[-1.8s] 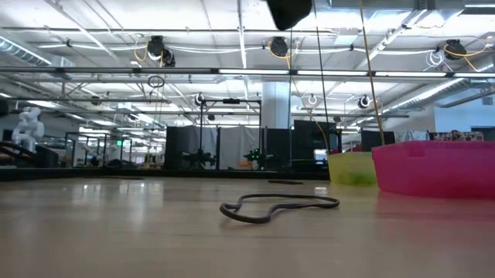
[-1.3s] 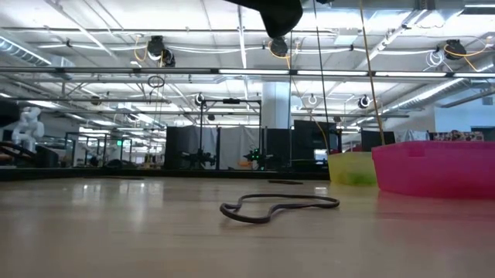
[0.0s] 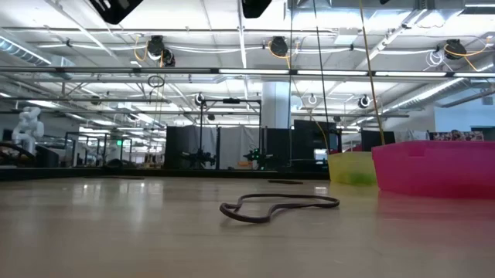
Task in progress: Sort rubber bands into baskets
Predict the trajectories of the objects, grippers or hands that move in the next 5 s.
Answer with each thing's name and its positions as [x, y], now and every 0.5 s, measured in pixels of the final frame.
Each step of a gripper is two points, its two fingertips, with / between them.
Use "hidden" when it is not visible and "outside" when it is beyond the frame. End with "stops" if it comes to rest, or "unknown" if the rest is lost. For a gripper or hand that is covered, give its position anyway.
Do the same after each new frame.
robot's left gripper: outside outside outside [112, 76]/[104, 51] [133, 106]/[134, 98] [141, 120]/[147, 115] [121, 143]/[132, 143] [116, 168]/[122, 173] [121, 174]/[115, 178] [118, 184]/[111, 185] [128, 170]/[128, 170]
robot's right gripper: outside outside outside outside outside outside outside/[404, 12] [285, 7]/[288, 24] [274, 34]/[277, 45] [283, 50]/[284, 60] [289, 60]/[289, 67]

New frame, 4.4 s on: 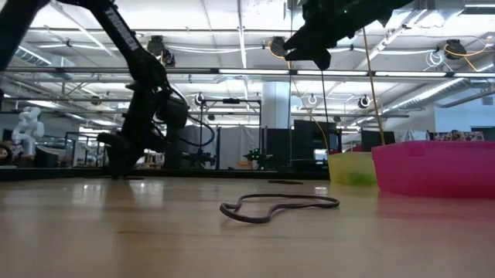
thin dark rubber band: [114, 178] [114, 178] [115, 178] [115, 178] [115, 178] [115, 178] [124, 170] [170, 133] [216, 97] [220, 49] hidden
robot's left gripper: [119, 183]/[111, 184] [119, 179]/[119, 179] [152, 127]/[152, 127] [134, 169]/[130, 168] [134, 180]/[129, 180] [146, 170]/[141, 170] [133, 186]/[130, 186] [146, 165]/[146, 165] [206, 70]/[206, 70] [220, 30]/[220, 30] [219, 40]/[218, 34]
robot's right gripper: [280, 47]/[282, 57] [289, 60]/[289, 68] [275, 70]/[276, 77] [262, 72]/[264, 81] [265, 76]/[266, 85] [267, 81]/[268, 88] [274, 88]/[275, 95] [272, 84]/[273, 92] [233, 44]/[233, 51] [219, 40]/[219, 47] [221, 47]/[221, 48]

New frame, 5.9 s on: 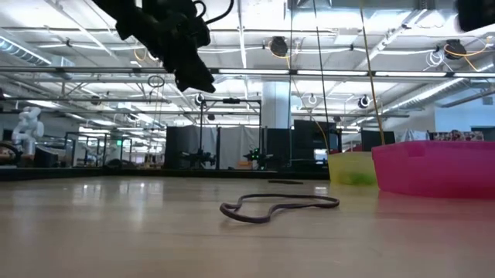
purple rubber band: [279, 208] [279, 208] [279, 208] [279, 208] [279, 208] [279, 208] [279, 208] [284, 193] hidden hidden hidden
robot's left gripper: [214, 91]/[212, 81] [225, 97]/[225, 87] [235, 91]/[236, 80] [238, 87]/[240, 75] [201, 112]/[202, 99] [145, 143]/[140, 132] [166, 137]/[161, 126] [170, 137]/[165, 127] [183, 132]/[178, 122] [200, 124]/[197, 114] [203, 123]/[202, 115]
robot's right gripper: outside outside outside outside [446, 21]/[406, 45] [356, 161]/[322, 161] [335, 213]/[308, 205] [340, 201]/[339, 201] outside outside outside

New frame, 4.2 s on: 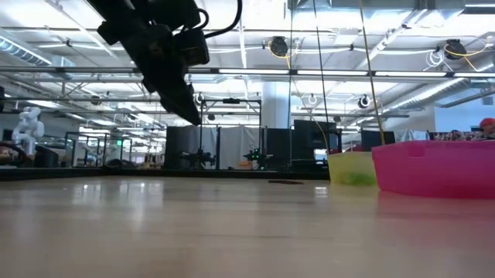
dark brown rubber band: [285, 182] [285, 182] [285, 182] [285, 182] [285, 182] [285, 182] [285, 182] [285, 182] [285, 161] [370, 59] hidden
robot's left gripper: [197, 124]/[193, 115] [203, 122]/[200, 113] [209, 120]/[208, 112] [217, 132]/[218, 123] [200, 137]/[200, 129] [190, 133]/[189, 126] [169, 145]/[171, 139] [168, 146]/[172, 142] [168, 146]/[172, 142] [181, 138]/[183, 132] [215, 111]/[216, 100]
robot's right gripper: outside outside outside outside outside [279, 108]/[282, 113] [259, 153]/[262, 153] [279, 189]/[282, 189] [280, 163]/[280, 163] [361, 59]/[361, 59] [468, 14]/[468, 14]

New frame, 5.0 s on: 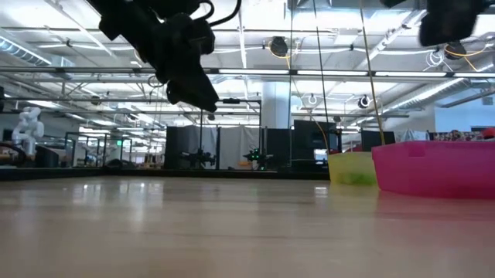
robot's left gripper: [215, 111]/[216, 100] [204, 113]/[206, 101] [187, 111]/[192, 94] [198, 113]/[200, 106] [221, 100]/[218, 90] [229, 5]/outside outside outside [155, 18]/[152, 1] [149, 79]/[146, 62] [137, 90]/[132, 73]
robot's right gripper: [468, 14]/[468, 14] outside outside outside outside outside/[410, 5] outside [351, 9]/[351, 16] [352, 49]/[352, 50] [356, 88]/[356, 88] [372, 85]/[372, 85]

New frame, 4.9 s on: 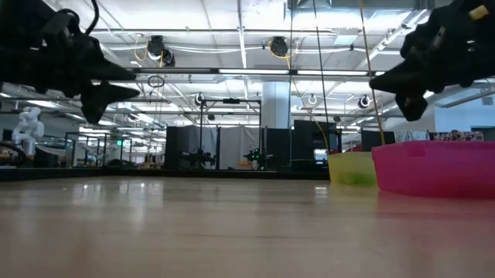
robot's left gripper: [139, 93]/[135, 77] [138, 102]/[139, 90] [139, 102]/[138, 94] stops
robot's right gripper: [366, 85]/[366, 85] [386, 100]/[386, 100] [384, 109]/[384, 109] stops

